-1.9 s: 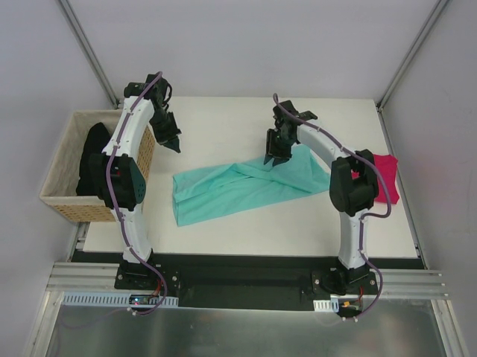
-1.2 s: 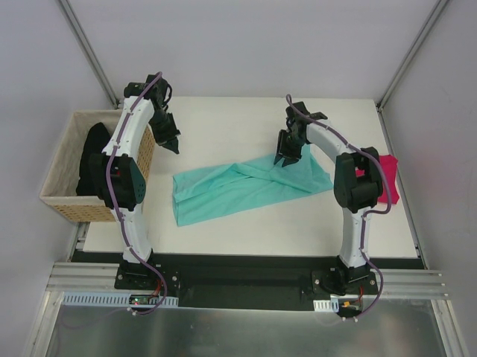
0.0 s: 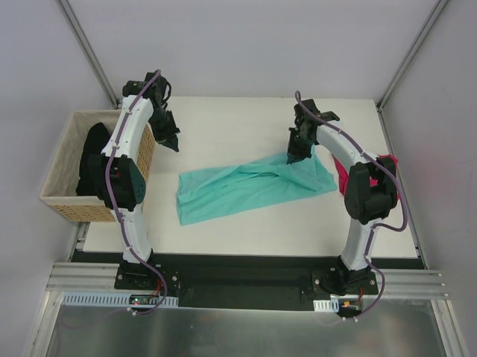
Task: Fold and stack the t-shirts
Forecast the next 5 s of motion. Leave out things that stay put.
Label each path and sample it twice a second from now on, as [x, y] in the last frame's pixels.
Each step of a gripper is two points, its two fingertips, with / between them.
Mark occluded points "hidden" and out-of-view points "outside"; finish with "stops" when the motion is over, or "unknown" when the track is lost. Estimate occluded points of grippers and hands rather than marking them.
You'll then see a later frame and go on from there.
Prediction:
teal t-shirt: [255, 185] [258, 189] [260, 192] [262, 193] [262, 193] [262, 193] [261, 189] [260, 185] [260, 181] [262, 175] [264, 172]
robot's left gripper: [178, 150]/[178, 150] [178, 150]/[178, 149] [177, 149]/[178, 149] [176, 152]/[177, 151] [181, 163]/[182, 162] [182, 163]/[183, 162] [189, 168]/[189, 168] [191, 160]/[192, 159] [191, 161]/[191, 161] [187, 161]/[188, 160] [188, 158]/[189, 157]
robot's right gripper: [289, 163]/[289, 163] [293, 179]/[293, 179] [296, 192]/[296, 192] [301, 200]/[305, 200] [299, 184]/[303, 184] [303, 172]/[307, 173] [301, 176]/[304, 177] [295, 162]/[298, 163] [294, 151]/[298, 153] [293, 141]/[302, 146] [313, 126]/[321, 130]

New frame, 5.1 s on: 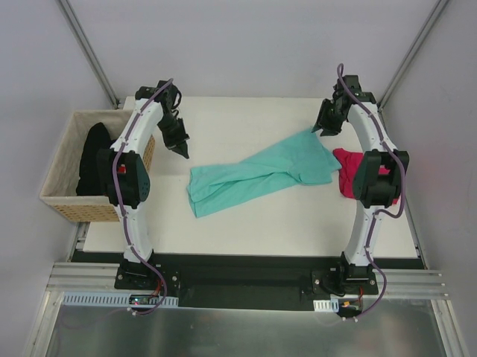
robot's left gripper: [188, 157]/[189, 157] [187, 157]/[188, 157] [188, 163]/[189, 162] [193, 172]/[198, 170] [190, 178]/[195, 176] [190, 181]/[195, 180] [194, 184]/[196, 183] [196, 183]/[197, 183] [189, 156]/[189, 156] [187, 171]/[187, 171] [199, 182]/[199, 181]
robot's right gripper: [313, 132]/[321, 135] [317, 157]/[322, 160] [322, 152]/[327, 155] [308, 142]/[314, 145] [310, 137]/[317, 140] [311, 135]/[318, 138] [311, 134]/[318, 137] [312, 133]/[319, 136] [311, 133]/[317, 136] [310, 130]/[316, 133] [307, 128]/[313, 132]

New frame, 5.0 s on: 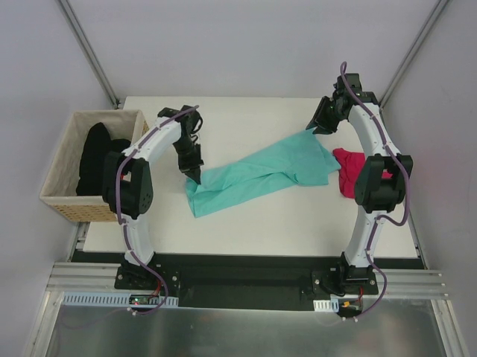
robot's left gripper: [200, 183]/[200, 183] [200, 204]/[200, 204] [201, 208]/[202, 208] [196, 211]/[198, 211] [197, 209]/[201, 209] [210, 174]/[212, 174] [212, 150]/[214, 150] [209, 149]/[211, 149] [208, 147]/[210, 147] [208, 149]/[209, 149] [208, 152]/[209, 152]
robot's right gripper: [307, 129]/[313, 132] [308, 133]/[314, 136] [309, 144]/[316, 148] [309, 151]/[315, 155] [309, 145]/[316, 148] [312, 151]/[313, 152] [310, 171]/[310, 171] [307, 161]/[307, 161] [306, 147]/[308, 148] [312, 157]/[317, 159] [319, 155]/[327, 159]

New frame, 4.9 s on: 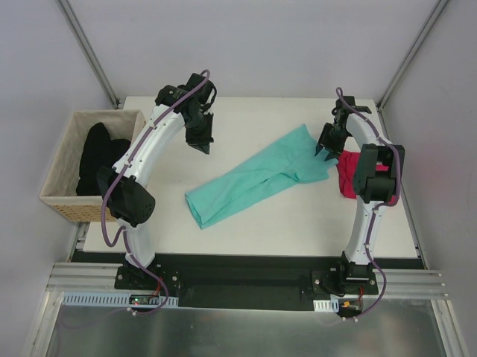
robot's left gripper: [208, 152]/[209, 152] [208, 152]/[210, 152] [208, 152]/[210, 152] [208, 152]/[210, 152] [208, 152]/[209, 152] [208, 152]/[209, 152] [208, 151]/[209, 151] [207, 151]/[208, 151] [201, 157]/[202, 157] [197, 154]/[198, 154] [196, 154]/[197, 154]
robot's right gripper: [317, 155]/[326, 159] [320, 154]/[327, 158] [318, 156]/[324, 160] [319, 160]/[319, 161] [321, 145]/[321, 145] [316, 151]/[322, 154] [318, 140]/[321, 142] [298, 150]/[298, 150] [296, 158]/[296, 158] [294, 153]/[294, 153] [285, 151]/[285, 151]

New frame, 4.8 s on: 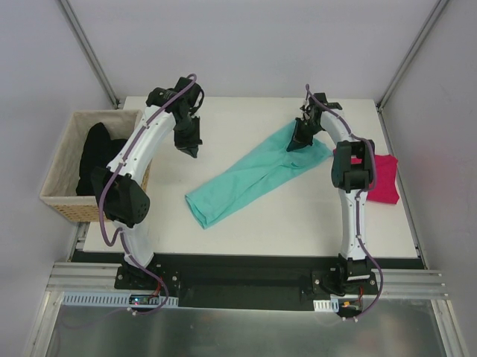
robot's left gripper: [195, 155]/[196, 155] [197, 152]/[198, 152] [193, 158]/[193, 158] [190, 171]/[191, 171] [196, 183]/[196, 183] [194, 184]/[194, 184] [198, 189]/[198, 189] [200, 195]/[200, 195] [202, 199]/[203, 199] [201, 195]/[202, 195] [201, 182]/[202, 182]
robot's right gripper: [288, 150]/[288, 150] [283, 149]/[283, 149] [282, 147]/[286, 148] [291, 134]/[297, 134] [301, 138]/[302, 138] [303, 130]/[304, 130] [308, 116]/[309, 116] stops

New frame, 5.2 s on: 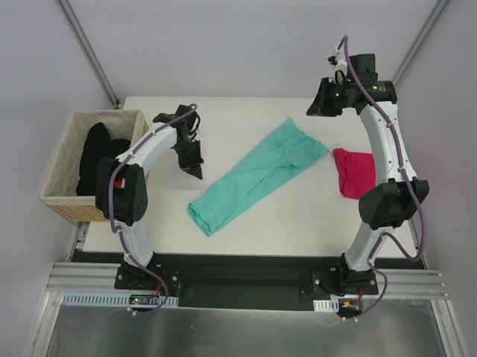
robot's left gripper: [202, 178]/[202, 177] [202, 199]/[202, 199] [200, 205]/[201, 205] [198, 205]/[198, 204] [192, 201]/[192, 201] [195, 173]/[196, 172] [193, 176]/[193, 176] [192, 182]/[192, 182] [193, 187]/[193, 187] [201, 195]/[201, 195] [203, 209]/[204, 209]
robot's right gripper: [308, 113]/[308, 113] [306, 112]/[307, 112] [305, 113]/[306, 113] [309, 111]/[309, 111] [311, 112]/[312, 112] [311, 111]/[311, 111] [309, 125]/[309, 125] [314, 115]/[314, 115] stops

